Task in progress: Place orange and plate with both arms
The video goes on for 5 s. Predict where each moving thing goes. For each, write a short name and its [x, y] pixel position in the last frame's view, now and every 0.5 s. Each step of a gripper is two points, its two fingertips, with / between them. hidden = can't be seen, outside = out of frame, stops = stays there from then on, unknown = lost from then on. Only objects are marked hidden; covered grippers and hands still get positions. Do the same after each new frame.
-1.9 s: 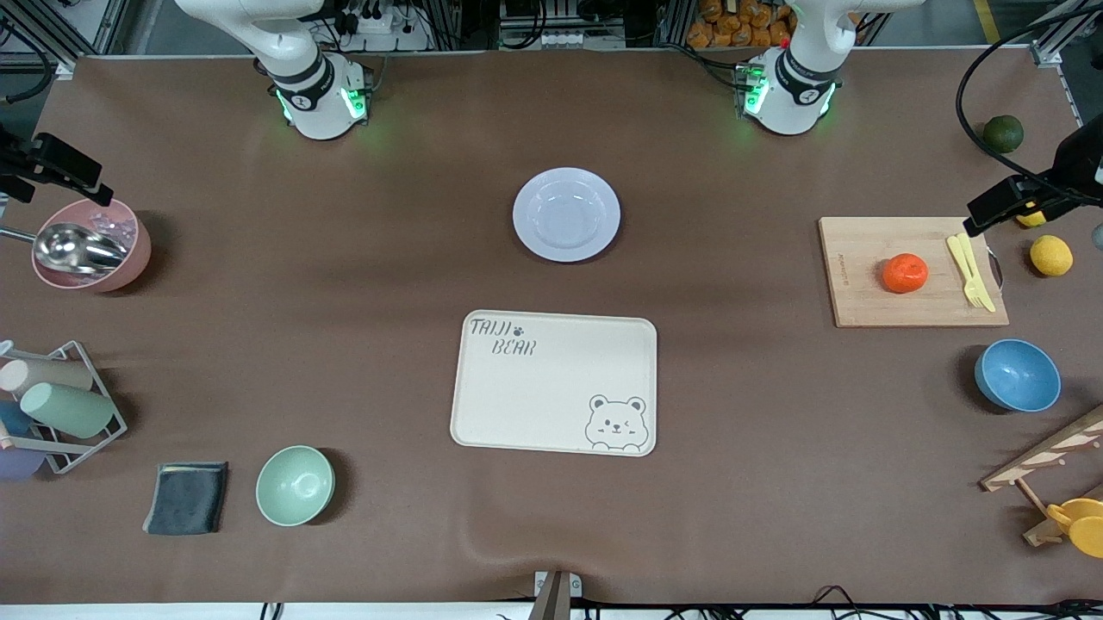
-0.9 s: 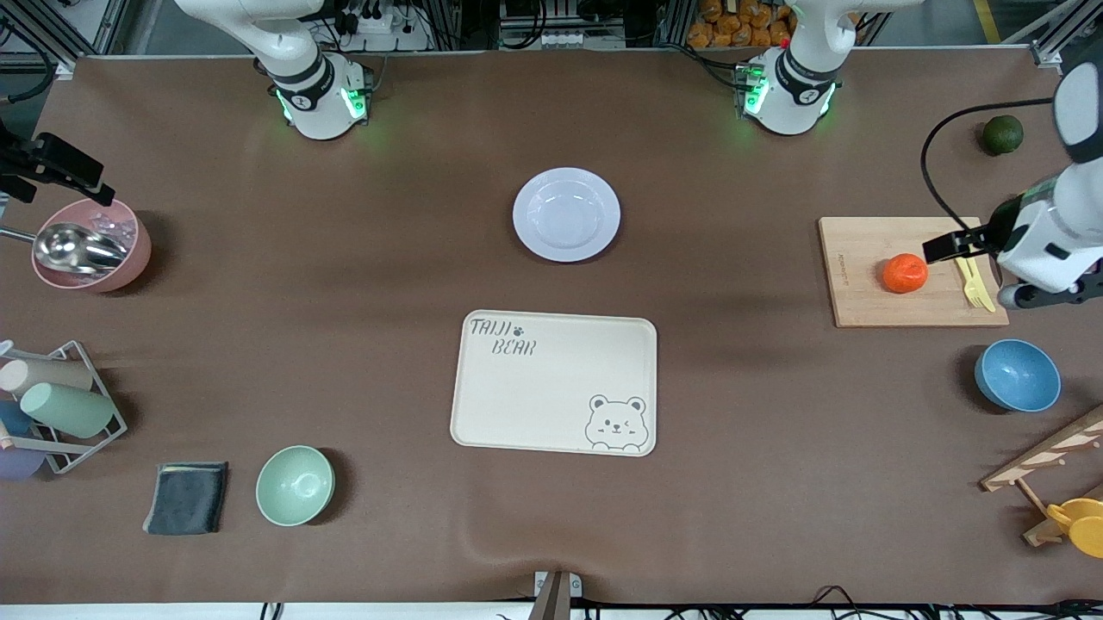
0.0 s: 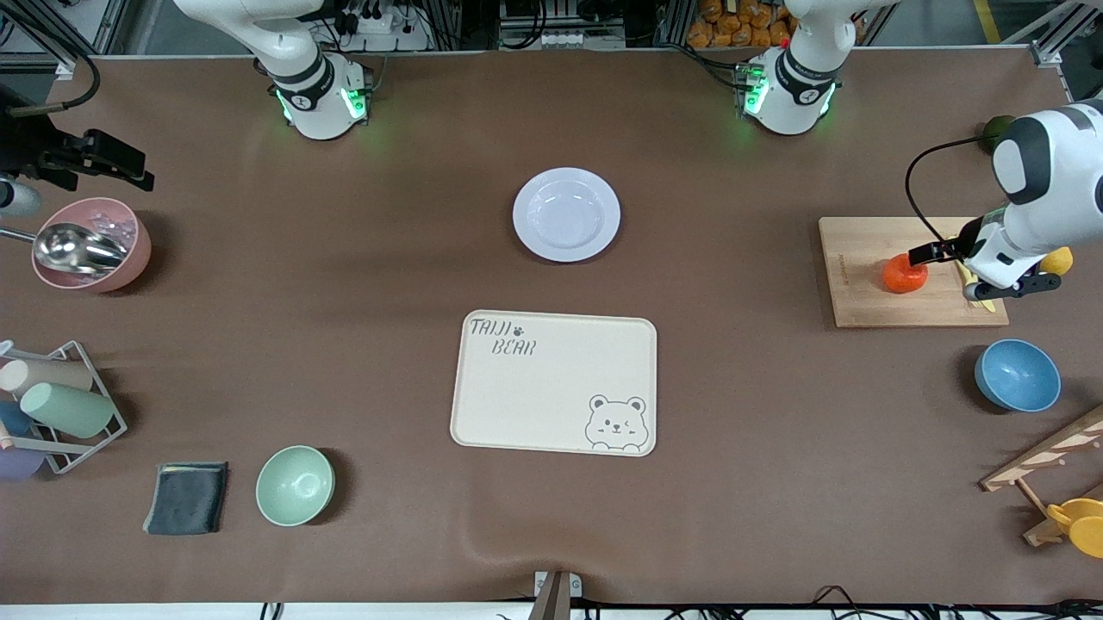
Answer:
orange: [903, 272] [903, 272] [903, 272] [903, 272] [903, 272] [903, 272] [910, 286] [839, 289] hidden hidden hidden
robot's left gripper: [916, 261]/[963, 253] [902, 269]/[948, 262] [894, 274]/[938, 268] [889, 275]/[933, 269] [887, 274]/[931, 267] [891, 274]/[924, 269] [895, 286]/[932, 283] [813, 289]/[852, 280] [710, 271]/[746, 256] [637, 253]/[669, 233] [575, 234]/[602, 214]
robot's right gripper: [80, 184]/[150, 184] [119, 177]/[186, 174] [166, 180]/[229, 172] [164, 182]/[220, 174] [144, 186]/[198, 182] [179, 202]/[231, 197] [182, 202]/[233, 196] [192, 201]/[239, 194] [194, 211]/[242, 203] [210, 216]/[259, 207] [223, 221]/[272, 211]

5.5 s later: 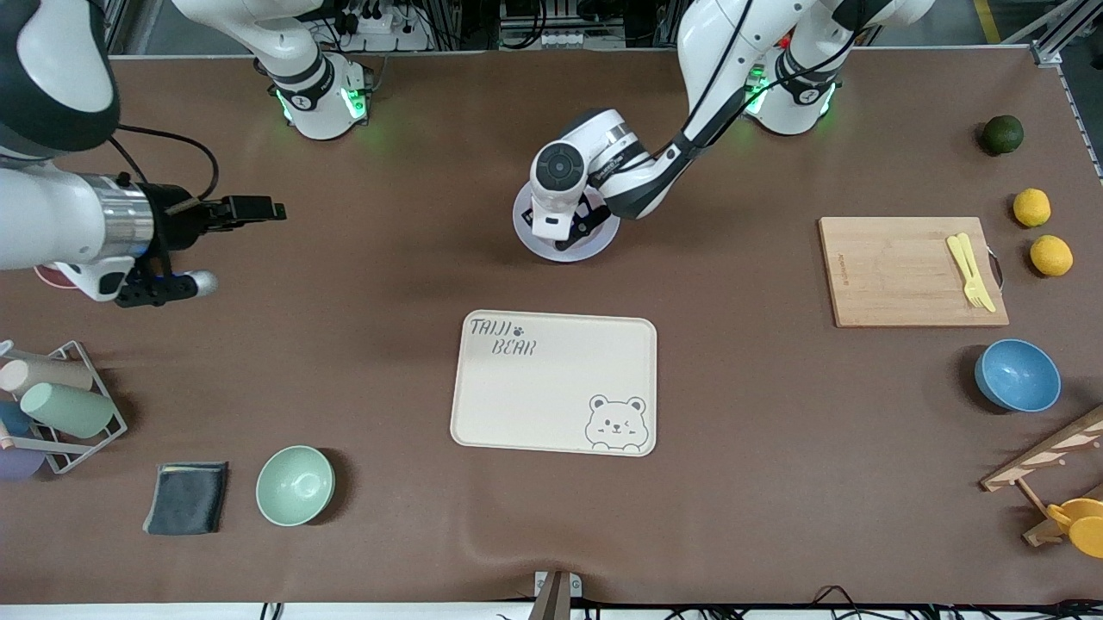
robot's left gripper: [542, 215]/[566, 197] [554, 218]/[587, 191] [611, 253]/[648, 213] [803, 323]/[847, 286] [936, 321]/[987, 291] [984, 285]/[1047, 262] [986, 271]/[1050, 250] [976, 274]/[1039, 255] [974, 275]/[1038, 255] [963, 275]/[1026, 257] [963, 274]/[1026, 256]
robot's right gripper: [233, 222]/[282, 212] [251, 226]/[300, 214] [320, 248]/[365, 230] [374, 242]/[416, 225] [403, 232]/[442, 221] [457, 209]/[493, 201] [476, 206]/[503, 196] [496, 207]/[521, 195] [504, 214]/[525, 203] [517, 214]/[537, 205] [534, 213]/[551, 207]

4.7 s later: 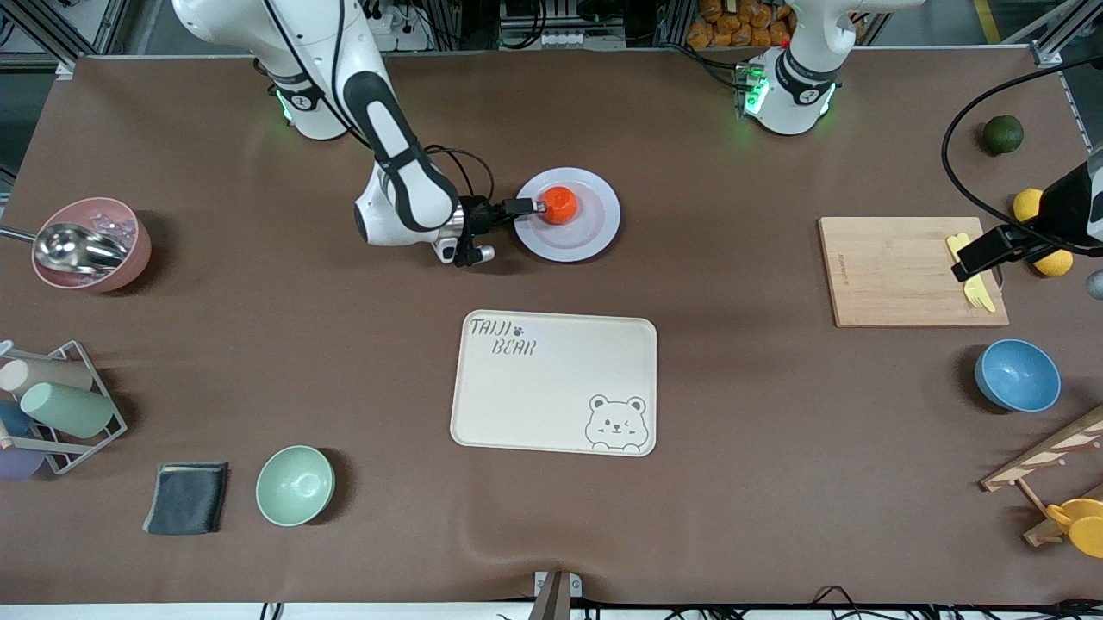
orange: [558, 205] [565, 221] [572, 238] [574, 263] [575, 313] [565, 360] [565, 368] [562, 373] [558, 379] stops
white plate: [565, 214] [571, 219] [576, 225] [579, 247] [581, 296] [570, 345] [570, 352] [566, 357] [562, 362] stops
robot's left gripper: [963, 275]/[1026, 256] [964, 274]/[1028, 256] [965, 269]/[1029, 251] [966, 262]/[1031, 243] [961, 262]/[1025, 244] [952, 269]/[1015, 251] [951, 270]/[1014, 252] [951, 270]/[1014, 252] [949, 272]/[1012, 254] [951, 272]/[1015, 254] [927, 254]/[993, 240]
robot's right gripper: [525, 214]/[546, 206] [538, 215]/[548, 212] [543, 220]/[545, 220] [542, 244]/[544, 243] [539, 293]/[541, 292] [530, 341]/[532, 340] [530, 349]/[533, 348] [527, 360]/[530, 360] [514, 371]/[532, 366] [456, 376]/[483, 360] [310, 359]/[350, 331]

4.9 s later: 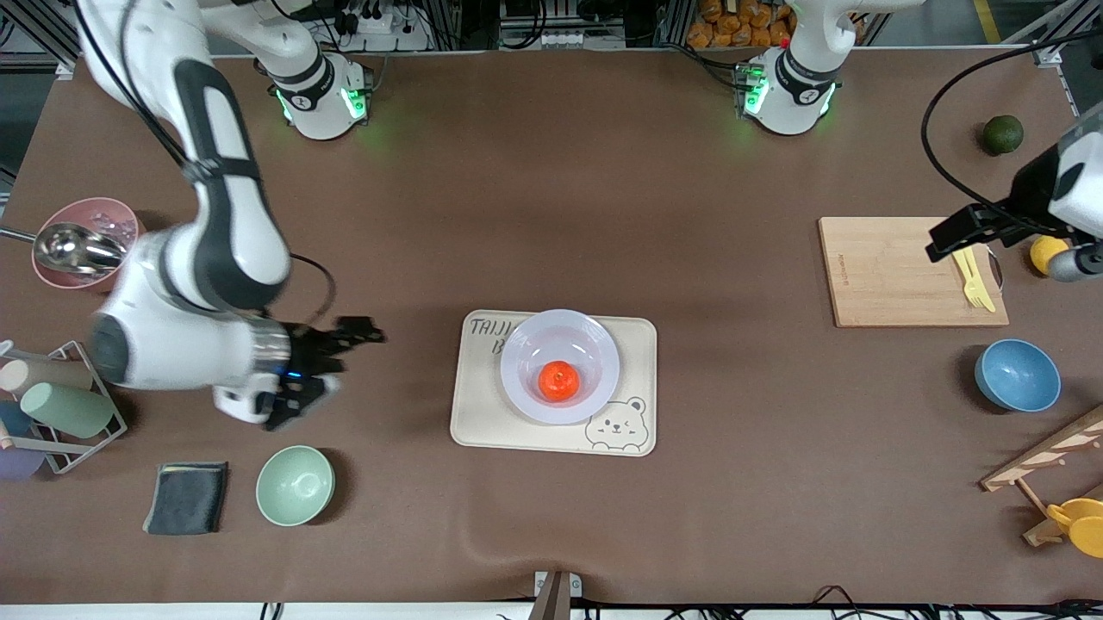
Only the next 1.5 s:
robot's left gripper: [936, 256]/[1002, 241] [911, 252]/[977, 239] stops
robot's right gripper: [346, 365]/[383, 338] [156, 308]/[211, 286] [86, 259]/[153, 252] [52, 221]/[124, 218]

